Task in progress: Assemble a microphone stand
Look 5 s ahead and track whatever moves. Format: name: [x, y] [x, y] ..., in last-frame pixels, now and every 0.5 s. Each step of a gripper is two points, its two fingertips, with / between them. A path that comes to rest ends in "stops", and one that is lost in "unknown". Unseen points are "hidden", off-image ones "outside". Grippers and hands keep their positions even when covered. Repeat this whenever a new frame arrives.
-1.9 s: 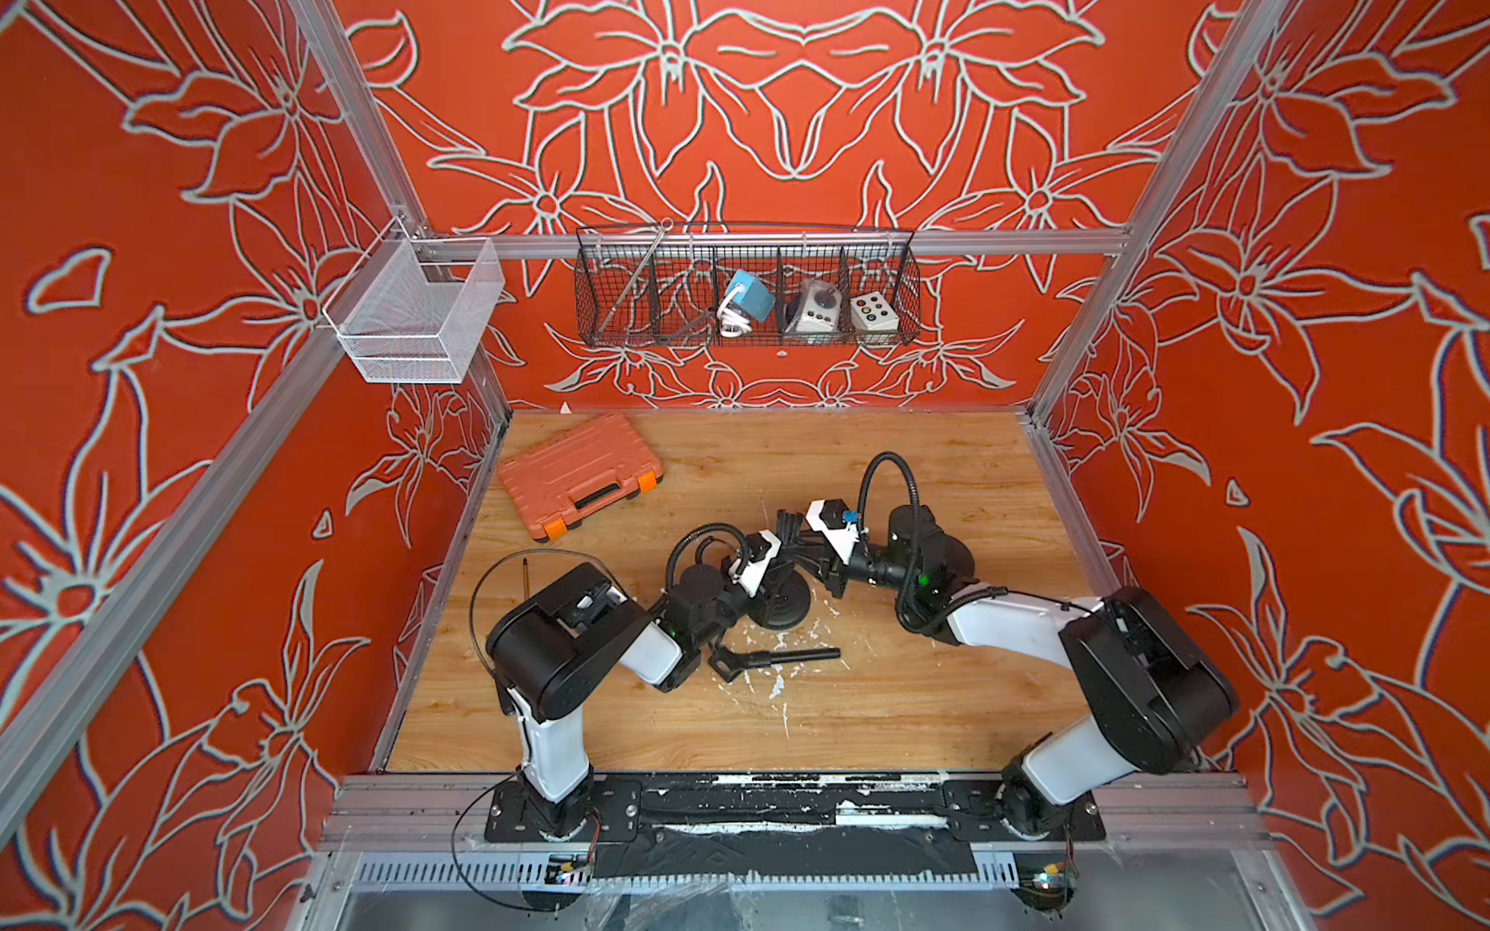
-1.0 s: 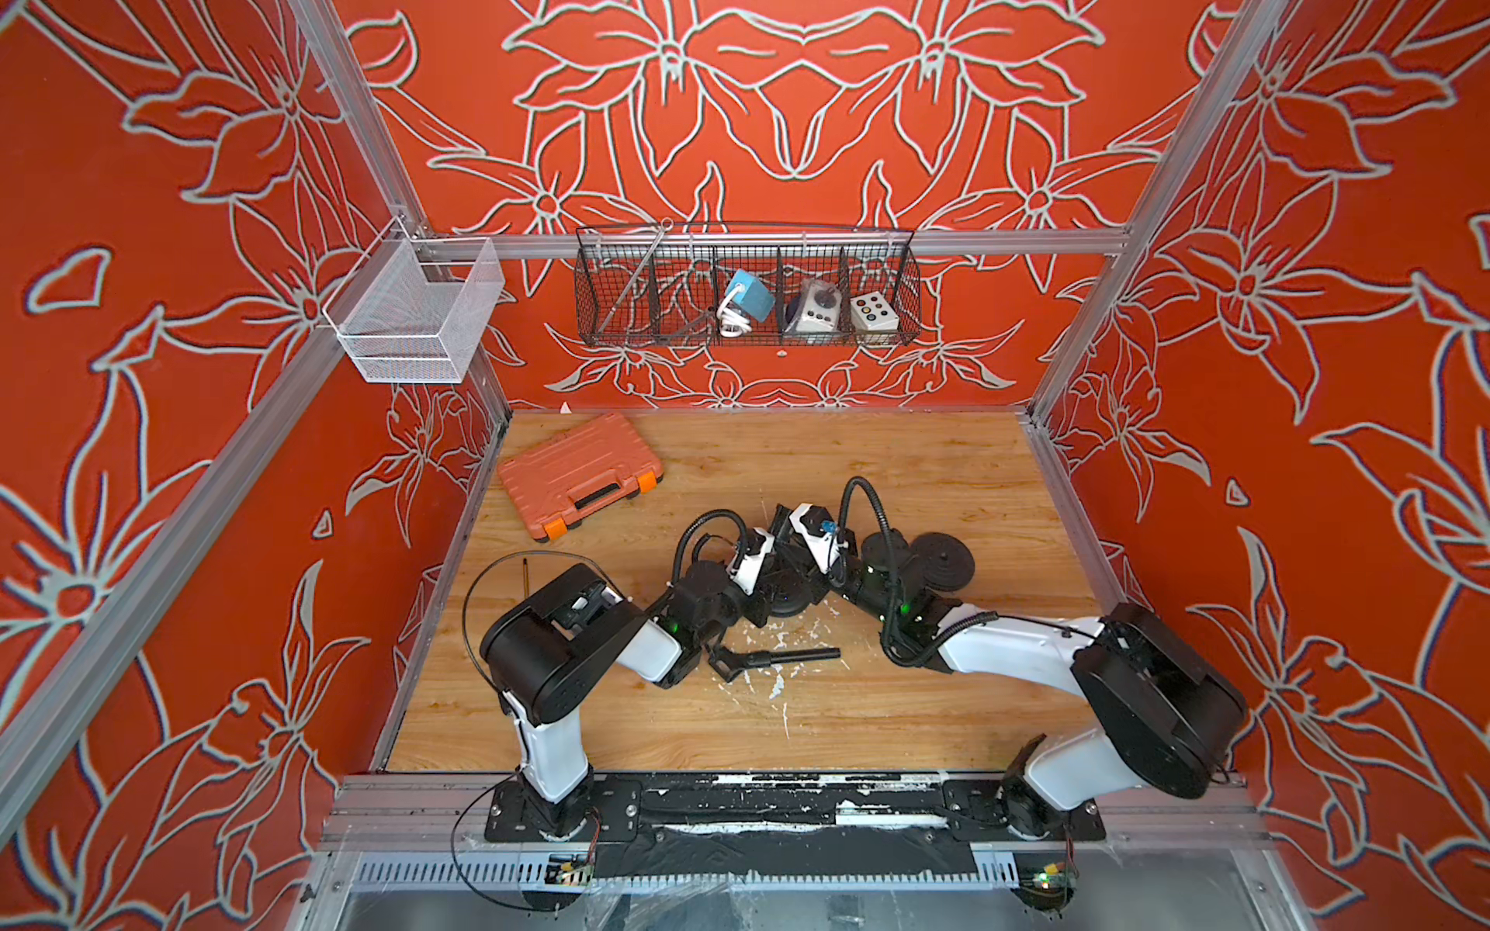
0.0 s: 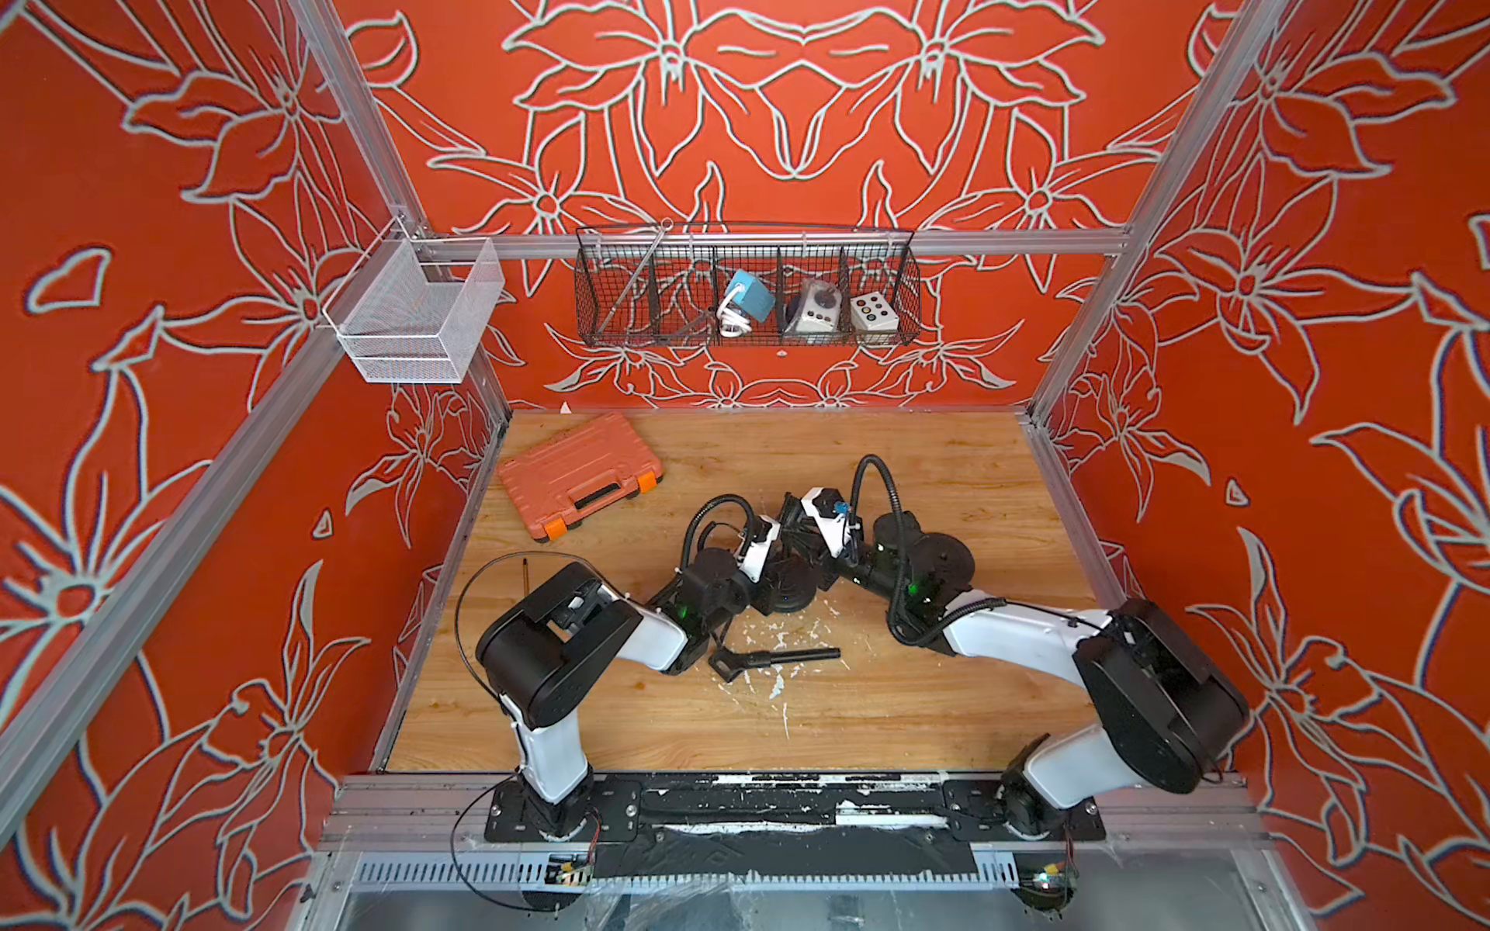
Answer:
robot's right gripper: [782, 535]/[790, 527] [778, 546]/[785, 536] [775, 548]/[781, 537] [778, 556]/[788, 536] [786, 566]/[789, 537] [782, 551]/[783, 535] [788, 551]/[790, 540] [791, 545]/[797, 535] stops

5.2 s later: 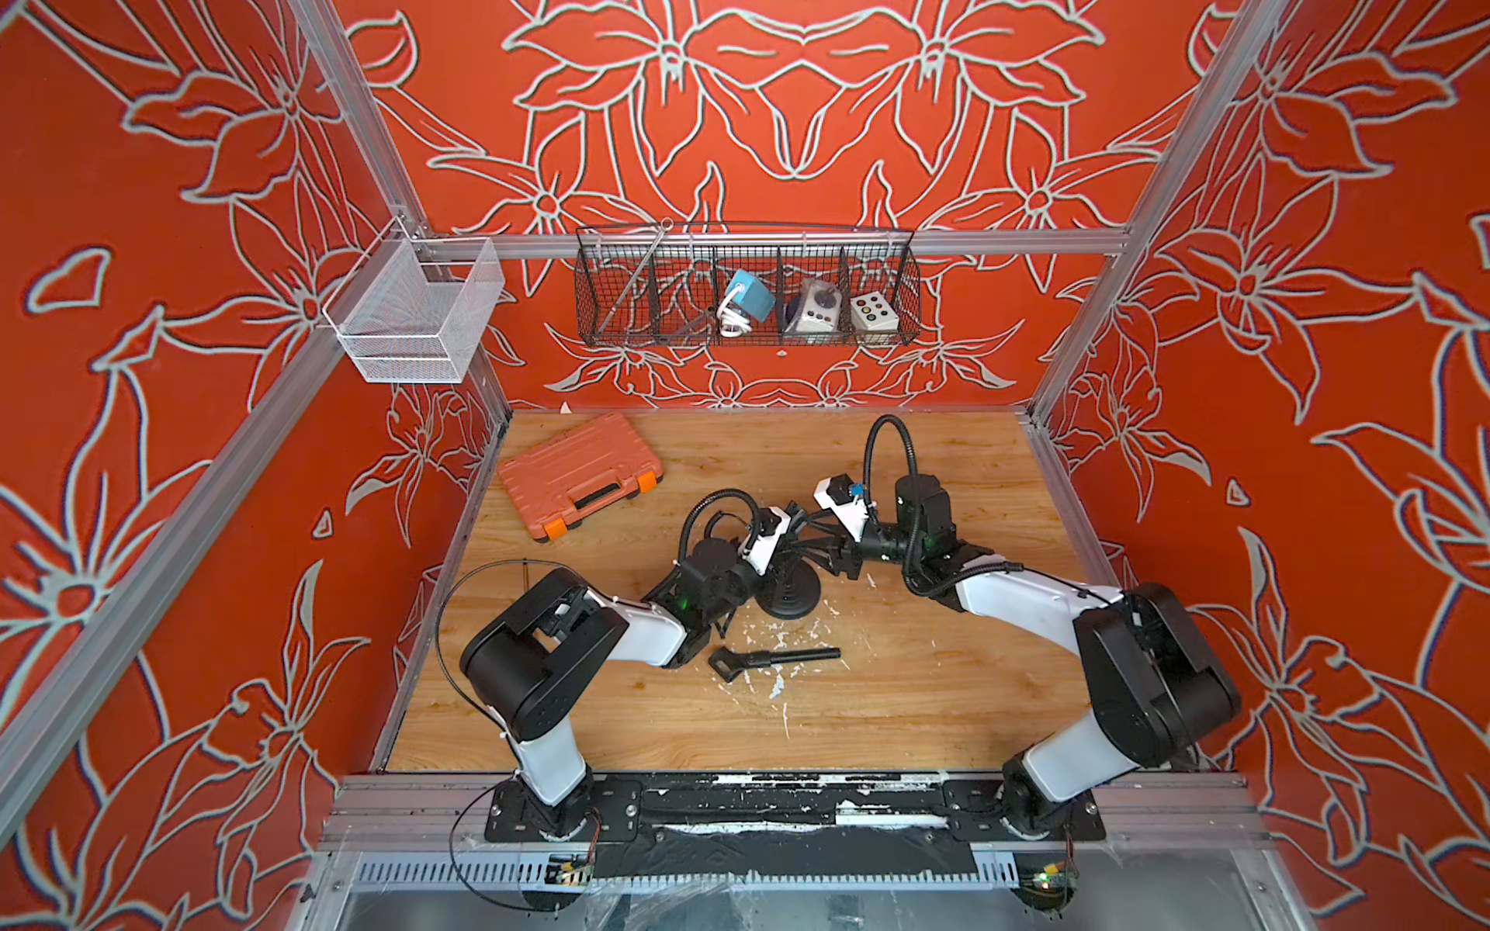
robot's left gripper: [793, 542]/[802, 550] [794, 543]/[803, 551] [790, 545]/[806, 559] [790, 547]/[806, 560] [756, 568]/[779, 585] [752, 553]/[779, 560] [763, 579]/[782, 580] stops
robot's right gripper: [792, 545]/[802, 522] [786, 541]/[792, 524] [790, 540]/[793, 530] [791, 541]/[799, 533] [791, 540]/[801, 532] [791, 539]/[801, 531] [790, 539]/[799, 531] [796, 538]/[805, 531] [800, 538]/[811, 532] [799, 541]/[812, 537] [790, 568]/[816, 554]

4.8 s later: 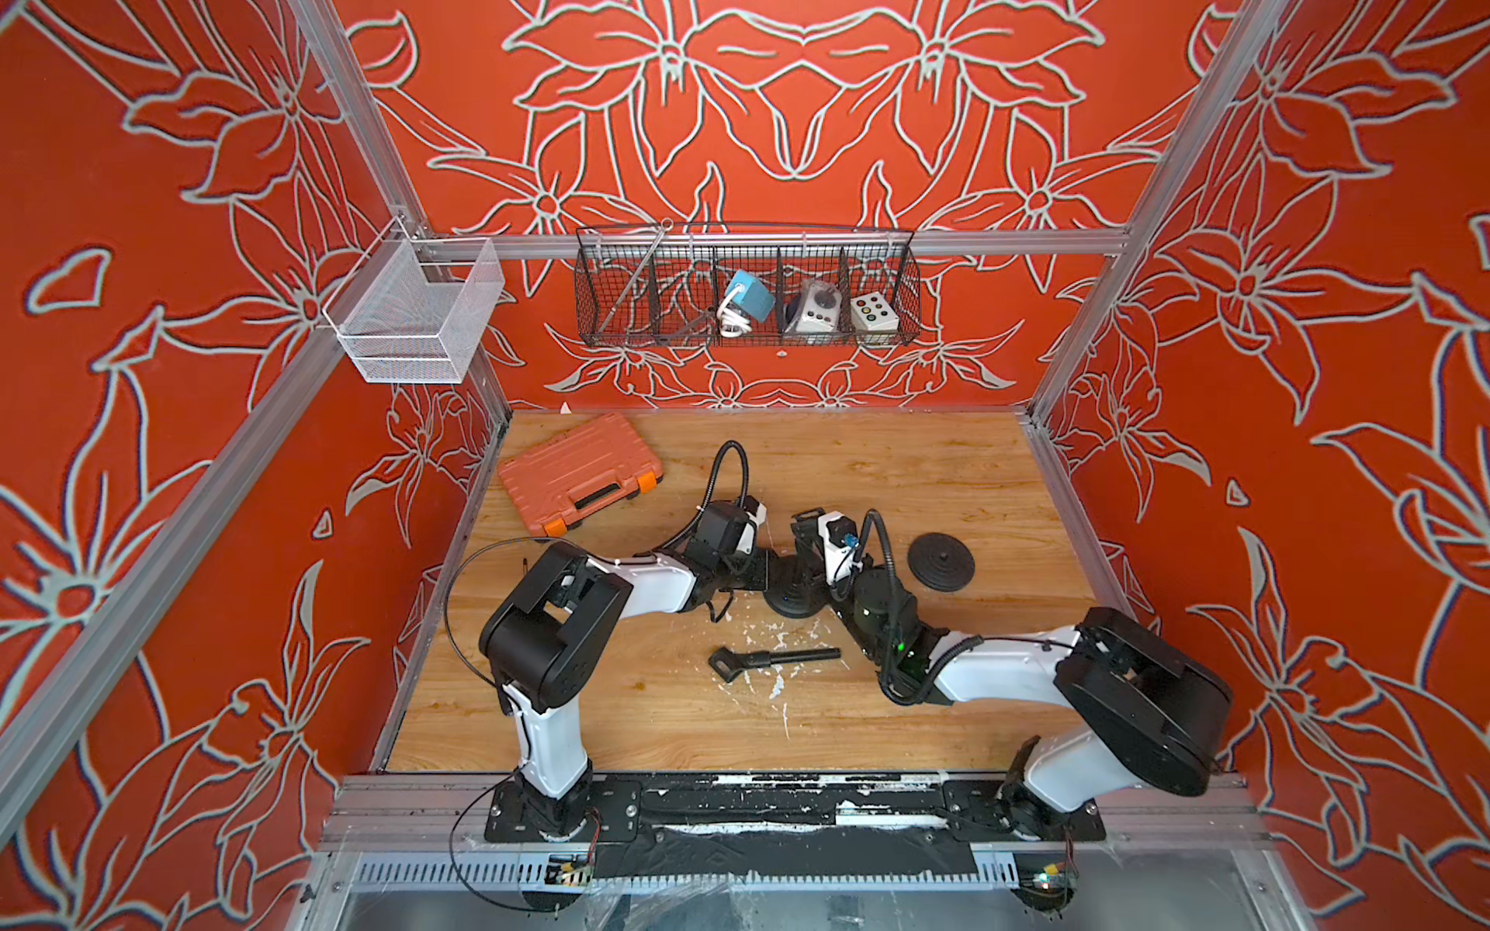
black round stand base: [794, 587] [795, 587] [796, 587] [798, 585] [800, 581] [802, 571] [804, 550] [804, 538] [799, 538] [792, 533] [787, 531]
black pole with microphone clip: [805, 542] [805, 540] [805, 540] [806, 537] [807, 533] [811, 519] [818, 492] [822, 472] [822, 465] [821, 457] [819, 452]
robot's left gripper: [770, 571]/[785, 572] [764, 579]/[782, 579] [748, 593]/[773, 594] [734, 597]/[762, 600] [731, 590]/[760, 593] [728, 577]/[764, 577] [747, 573]/[773, 554] [760, 562]/[777, 535] [769, 552]/[781, 524] [775, 544]/[783, 520] [779, 529]/[781, 521]
robot's right gripper: [795, 542]/[811, 536] [794, 572]/[820, 554] [803, 571]/[827, 546] [790, 553]/[808, 530] [791, 546]/[799, 535] [796, 522]/[804, 510] [805, 494]/[815, 483] [806, 475]/[815, 465] [806, 462]/[815, 452] stops

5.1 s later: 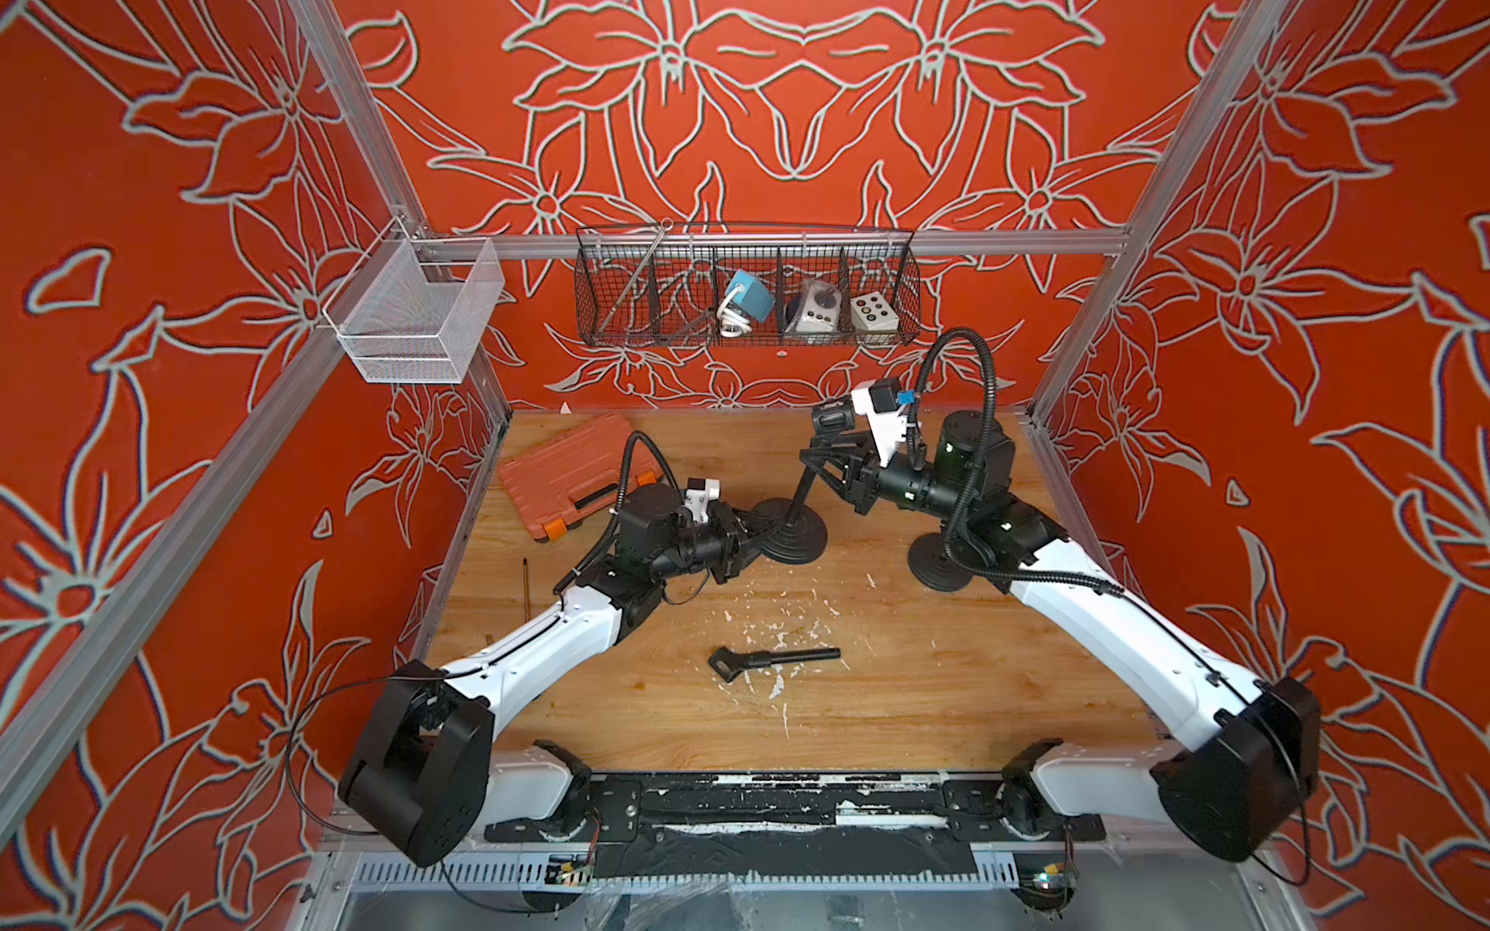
black pole with microphone clip: [819, 452] [811, 451] [802, 450] [794, 449] [799, 443] [801, 442] [800, 443] [798, 446] [792, 444] stops
robot's right gripper: [803, 451]/[811, 443] [798, 456]/[811, 449] [795, 459]/[819, 447] [806, 478]/[828, 452] [804, 501]/[813, 480] [795, 492]/[798, 474] [785, 490]/[786, 477] [781, 496]/[782, 489] [779, 494]/[787, 490] [796, 512]/[815, 486] [784, 519]/[790, 496]

